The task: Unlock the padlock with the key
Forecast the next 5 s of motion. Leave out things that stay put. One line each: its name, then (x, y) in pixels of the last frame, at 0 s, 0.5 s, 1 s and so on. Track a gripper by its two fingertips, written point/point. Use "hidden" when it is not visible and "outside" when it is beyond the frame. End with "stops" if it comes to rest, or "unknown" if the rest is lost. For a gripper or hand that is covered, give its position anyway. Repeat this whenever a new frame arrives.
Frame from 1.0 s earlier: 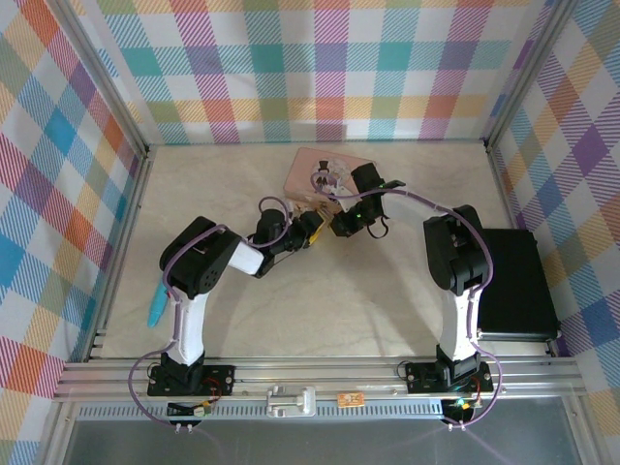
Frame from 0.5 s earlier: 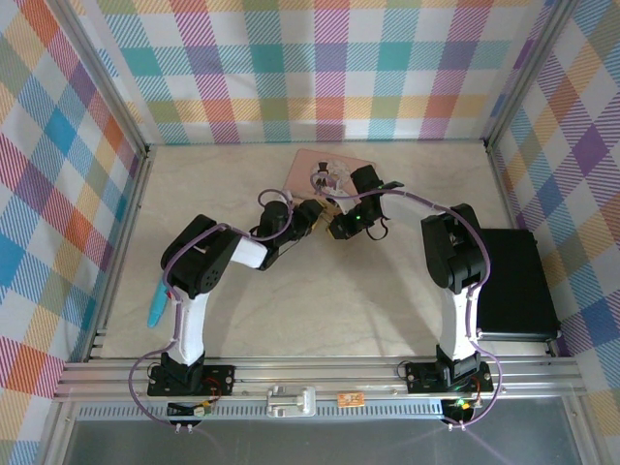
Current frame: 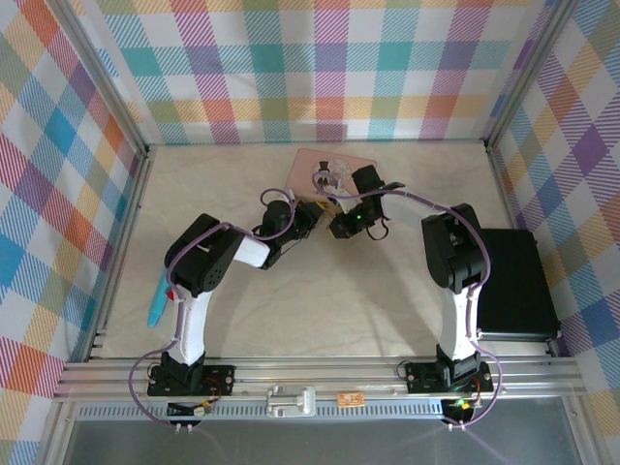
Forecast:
small brass padlock: (328, 218) (330, 219) (332, 228) (331, 227) (329, 225) (323, 221) (316, 226) (315, 240) (317, 252) (319, 262) (319, 262)
small metal key: hidden hidden (337, 235) (336, 235) (335, 232) (329, 227) (323, 232) (321, 248) (321, 264) (321, 276) (321, 276)
robot's left gripper: (324, 209)/(324, 208) (323, 211)/(324, 210) (322, 212)/(322, 212) (319, 212)/(319, 211) (313, 210)/(314, 210) (300, 208)/(300, 207) (294, 218)/(295, 217) (307, 232)/(307, 232) (317, 243)/(318, 242) (313, 249)/(323, 243) (283, 228)/(311, 218)
robot's right gripper: (331, 234)/(333, 233) (331, 237)/(340, 234) (353, 197)/(377, 199) (360, 188)/(380, 197) (361, 191)/(376, 202) (362, 193)/(375, 205) (362, 192)/(378, 204) (357, 190)/(381, 193) (375, 225)/(402, 224) (388, 226)/(418, 225) (411, 222)/(440, 222)

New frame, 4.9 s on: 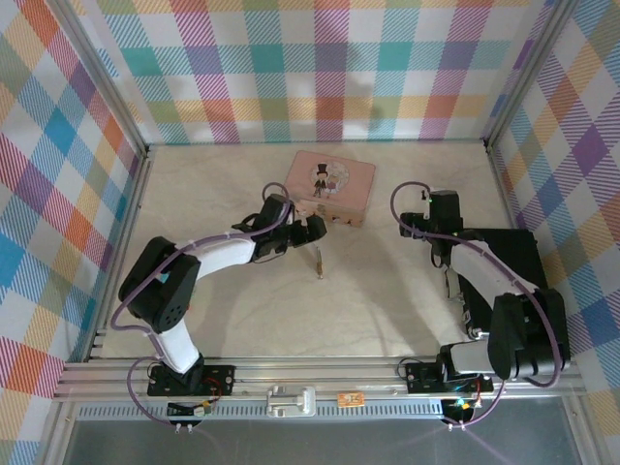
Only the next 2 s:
robot's left gripper: (294, 238)/(320, 228) (212, 210)/(244, 200) (176, 240)/(209, 231) (192, 236)/(223, 230) (195, 232)/(227, 228)

